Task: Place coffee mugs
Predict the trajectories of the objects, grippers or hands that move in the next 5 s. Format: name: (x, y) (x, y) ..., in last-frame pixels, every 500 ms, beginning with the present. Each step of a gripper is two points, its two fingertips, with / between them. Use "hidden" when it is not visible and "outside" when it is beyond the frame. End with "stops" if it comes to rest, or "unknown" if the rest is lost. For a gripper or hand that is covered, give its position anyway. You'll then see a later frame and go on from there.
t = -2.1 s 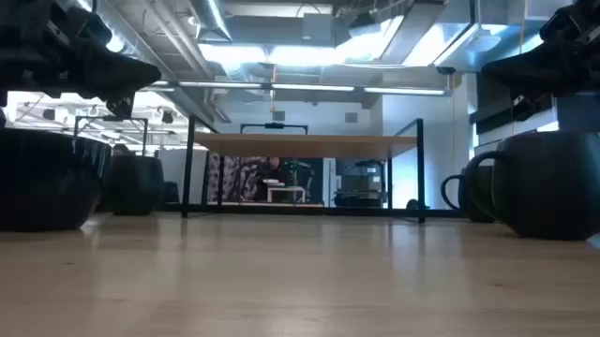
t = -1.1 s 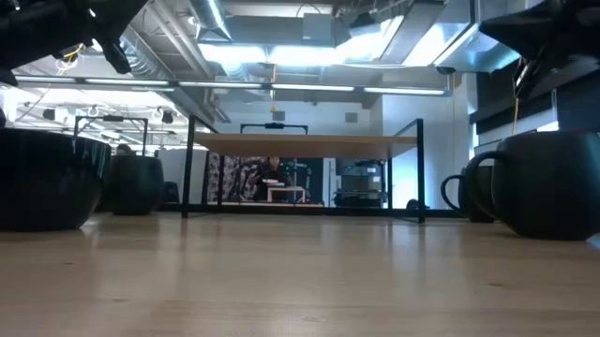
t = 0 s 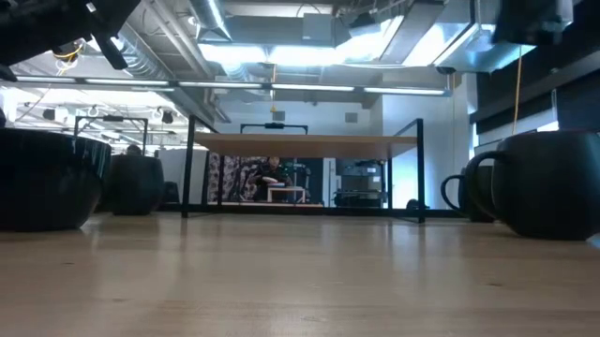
black rounded coffee mug: (544, 185) (544, 185) (544, 185) (545, 183) (549, 173) (507, 125) (487, 168) (469, 180) stops
robot's left gripper: outside outside outside outside outside outside outside outside outside (148, 2)/outside (158, 25)/(157, 22)
robot's right gripper: (501, 41)/(501, 41) (556, 78)/(571, 85) (551, 125)/(574, 131) (562, 162)/(578, 165) (563, 169)/(563, 169) (480, 122)/(480, 122) (442, 156)/(441, 156) (433, 161)/(431, 161) (425, 107)/(419, 109) (497, 53)/(507, 64) (509, 133)/(540, 142)

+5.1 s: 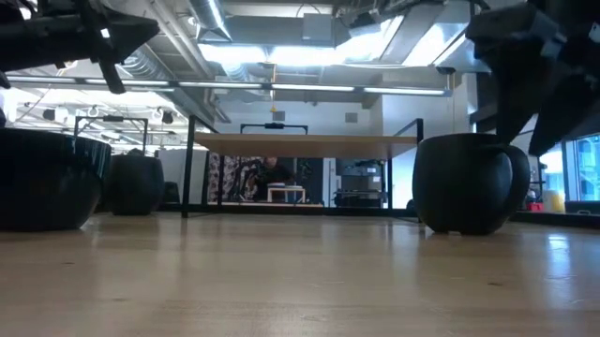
black rounded coffee mug: (469, 183) (469, 183) (468, 183) (464, 175) (440, 126) (405, 98) (380, 92) (367, 94) (373, 108) (376, 117) (377, 119)
robot's right gripper: (500, 143)/(531, 154) (484, 182)/(509, 188) (488, 188)/(494, 190) (491, 182)/(497, 183) (464, 119)/(470, 121) (388, 61)/(394, 64) (362, 67)/(367, 68) (368, 94)/(372, 95) (376, 109)/(380, 110) (377, 112)/(381, 113) (377, 115)/(384, 116)

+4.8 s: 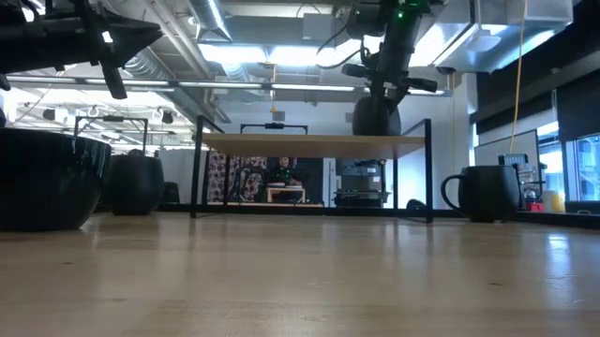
robot's left gripper: (162, 32)/(161, 28) (162, 32)/(161, 28) (162, 31)/(161, 28) (162, 31)/(161, 27) (165, 42)/(161, 30) (168, 2)/outside (222, 11)/outside (213, 25)/(212, 7) (207, 16)/outside (174, 70)/(182, 66) (149, 96)/(157, 94)
robot's right gripper: (378, 115)/(383, 116) (375, 115)/(387, 117) (382, 92)/(397, 97) (379, 53)/(393, 60) outside/(393, 5) (388, 6)/(400, 25) (399, 28)/(408, 49) (462, 5)/(458, 30) outside/(497, 12) (508, 9)/(505, 31) (508, 9)/(506, 31)

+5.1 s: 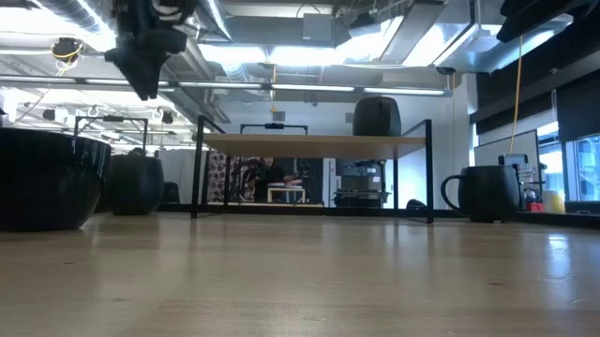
black rounded coffee mug: (130, 185) (130, 185) (130, 185) (130, 180) (127, 154) (125, 128) (144, 83) (188, 56) (231, 78) (252, 126) (250, 167)
robot's left gripper: (146, 102)/(153, 101) (147, 125)/(153, 123) (147, 143)/(154, 142) (138, 169)/(145, 169) (137, 177)/(139, 177) (131, 144)/(131, 144) (152, 59)/(152, 58) (196, 16)/(196, 14) (248, 30)/(248, 29) (261, 112)/(261, 111) (244, 155)/(244, 154)
robot's right gripper: (508, 9)/(506, 31) (508, 12)/(506, 33) (504, 17)/(502, 36) (504, 18)/(502, 37) (504, 18)/(502, 37) (504, 18)/(502, 37) (505, 20)/(503, 38) (514, 24)/(512, 43) (514, 40)/(515, 56) (518, 38)/(520, 56) (520, 42)/(521, 59)

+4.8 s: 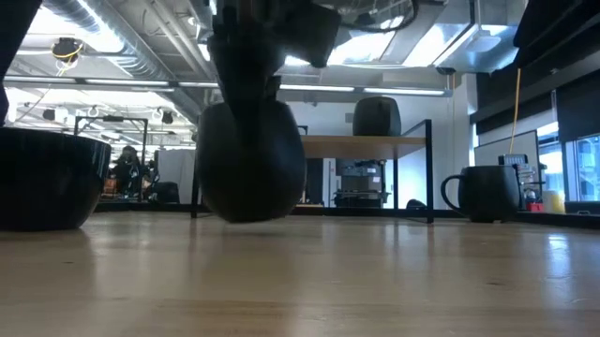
black rounded coffee mug: (250, 161) (250, 175) (252, 175) stops
robot's left gripper: (248, 146)/(248, 145) (253, 157)/(253, 155) (266, 156)/(266, 153) (273, 147)/(275, 140) (282, 80)/(285, 62) (234, 76)/(234, 66) (216, 144)/(217, 140) (210, 175)/(210, 170) (188, 165)/(182, 154) (176, 148)/(164, 129) (188, 32)/outside
robot's right gripper: (520, 42)/(521, 59) (520, 42)/(521, 59) (519, 41)/(521, 59) (517, 34)/(517, 53) (519, 26)/(516, 48) (518, 19)/(513, 42) (509, 21)/(504, 41) (508, 19)/(504, 40) (507, 21)/(503, 41) (499, 19)/(496, 39) outside/(503, 22)

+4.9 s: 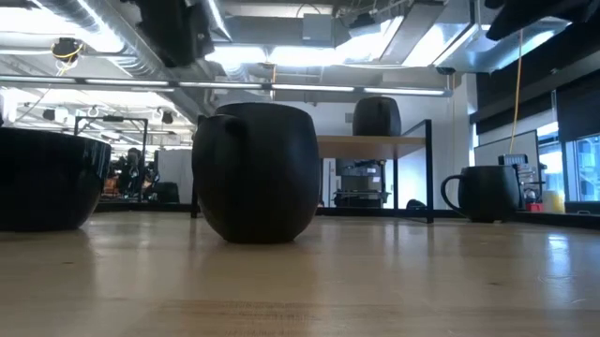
black rounded coffee mug: (256, 173) (256, 173) (256, 173) (256, 173) (259, 174) (260, 174) (266, 176) (271, 177) (268, 177) (264, 177) (222, 118)
robot's left gripper: (185, 59)/(171, 30) (179, 3)/outside (204, 5)/outside (215, 94)/(241, 82) (228, 117)/(254, 109) (223, 152)/(249, 148) (215, 140)/(240, 136) (207, 177)/(230, 174) (234, 173)/(256, 173) (244, 190)/(253, 190) (277, 120)/(281, 120)
robot's right gripper: (493, 1)/(496, 29) outside/(566, 3) outside outside outside outside outside outside outside outside outside

